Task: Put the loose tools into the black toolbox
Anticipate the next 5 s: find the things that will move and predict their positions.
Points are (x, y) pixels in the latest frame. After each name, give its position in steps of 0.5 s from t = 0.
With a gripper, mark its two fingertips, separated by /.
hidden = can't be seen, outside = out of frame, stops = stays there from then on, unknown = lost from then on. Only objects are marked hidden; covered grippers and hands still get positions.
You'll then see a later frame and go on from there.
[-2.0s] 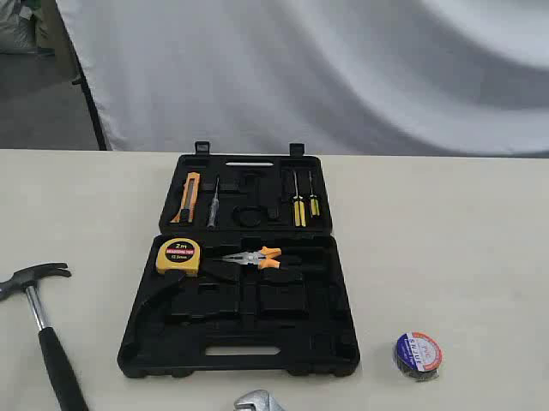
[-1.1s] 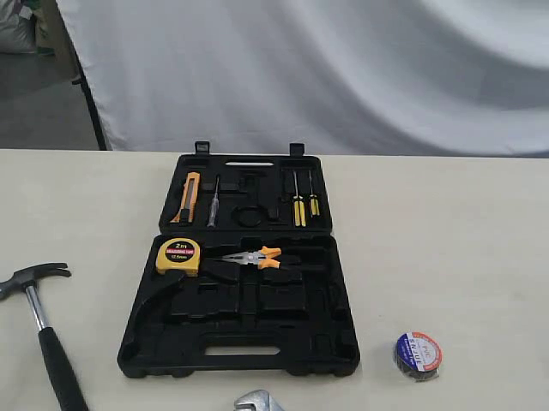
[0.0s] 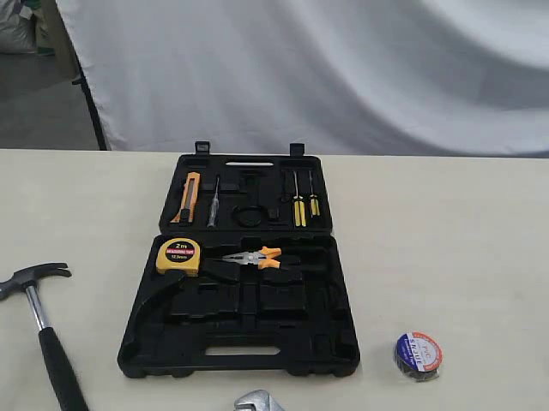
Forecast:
robot's right gripper: outside outside outside (401, 332)/(426, 327) (404, 339)/(449, 325) (402, 343)/(446, 331) (387, 343)/(444, 329) (380, 354)/(436, 333) (386, 366)/(438, 346) (392, 362)/(432, 347) (385, 277)/(429, 267)

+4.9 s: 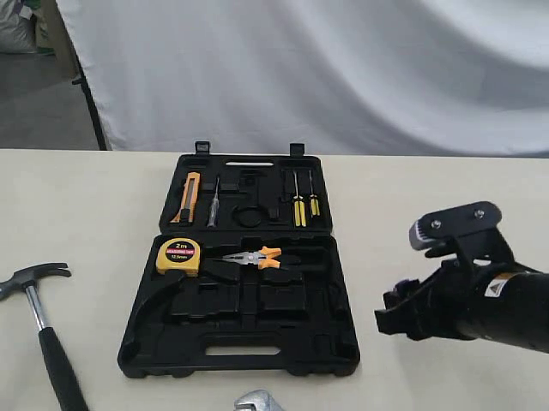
robot's right gripper: (389, 304)/(432, 291) (287, 221)/(326, 211) (227, 226)/(259, 212) (234, 221)/(262, 206) (233, 217)/(262, 204) (233, 218)/(262, 207) (233, 217)/(265, 207) (241, 189)/(273, 179) (257, 190)/(257, 190) (251, 219)/(251, 219) (251, 208)/(252, 208)

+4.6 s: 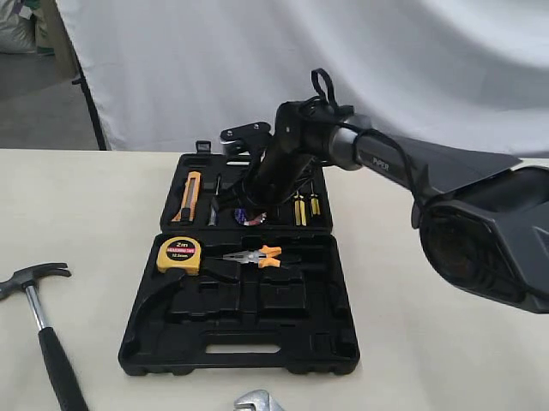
robot's right gripper: (250, 219)/(251, 219) (251, 197)/(251, 197) (260, 207)/(261, 207) (242, 191)/(242, 190) (245, 202)/(245, 202) (250, 216)/(251, 216) (251, 214)/(251, 214) (258, 204)/(259, 204) (259, 207)/(259, 207) (260, 198)/(260, 198) (262, 179)/(263, 178)

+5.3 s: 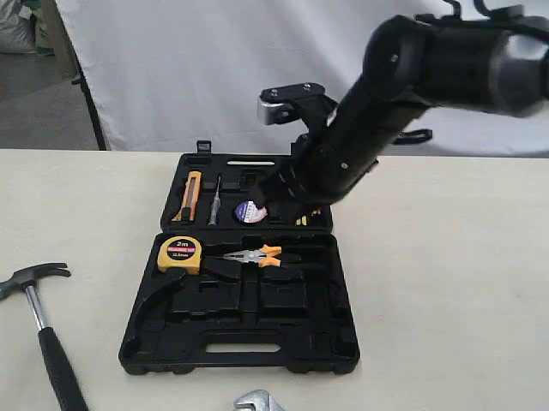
adjustable wrench with black handle: (261, 404) (261, 404) (261, 404) (262, 404) (269, 404) (274, 404) (265, 407) (257, 409) hidden hidden hidden
robot's right gripper: (287, 215)/(288, 215) (324, 371)/(324, 371) outside/(280, 402) outside/(299, 400) outside/(302, 403) outside/(298, 407) outside outside outside outside outside

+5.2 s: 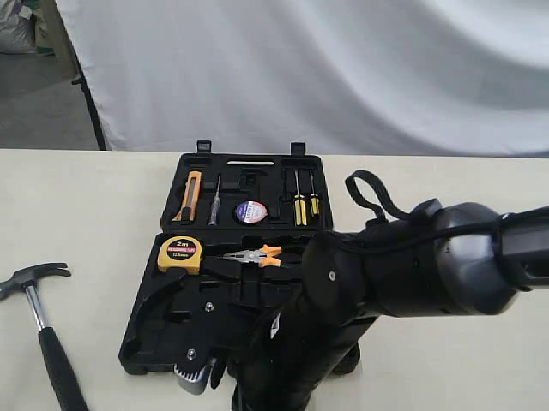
adjustable wrench with black handle: hidden hidden hidden (249, 409) (257, 387) (268, 330) (259, 284) (262, 282) (263, 282) (264, 285) (262, 287)
robot's right gripper: outside outside/(271, 404) outside outside outside/(263, 408) (251, 340)/(255, 316) (243, 290)/(246, 272) (248, 292)/(249, 275) (250, 294)/(251, 276) (249, 296)/(249, 279) (246, 303)/(251, 271)

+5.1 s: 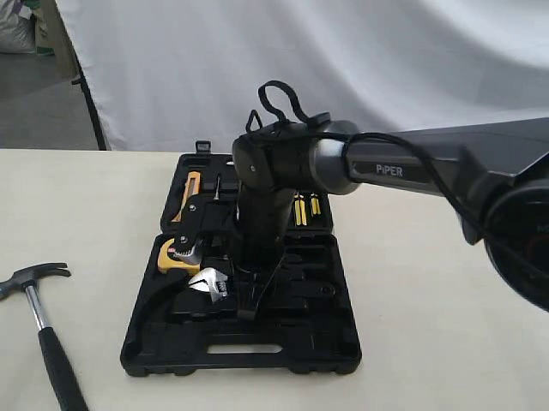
adjustable wrench with black handle: (262, 288) (262, 288) (261, 288) (260, 289) (260, 289) (260, 289) (255, 290) (249, 290) stops
black toolbox: (244, 267) (244, 267) (244, 267) (244, 267) (244, 267) (242, 267) (238, 267) (232, 266) stops
robot's right gripper: (245, 308)/(252, 268) (228, 277)/(237, 239) (212, 268)/(212, 267) (213, 275)/(213, 275) (213, 258)/(213, 258) (251, 283)/(251, 283) (234, 290)/(234, 290) (203, 266)/(203, 266) (187, 286)/(187, 286) (192, 256)/(192, 256) (200, 283)/(200, 282)

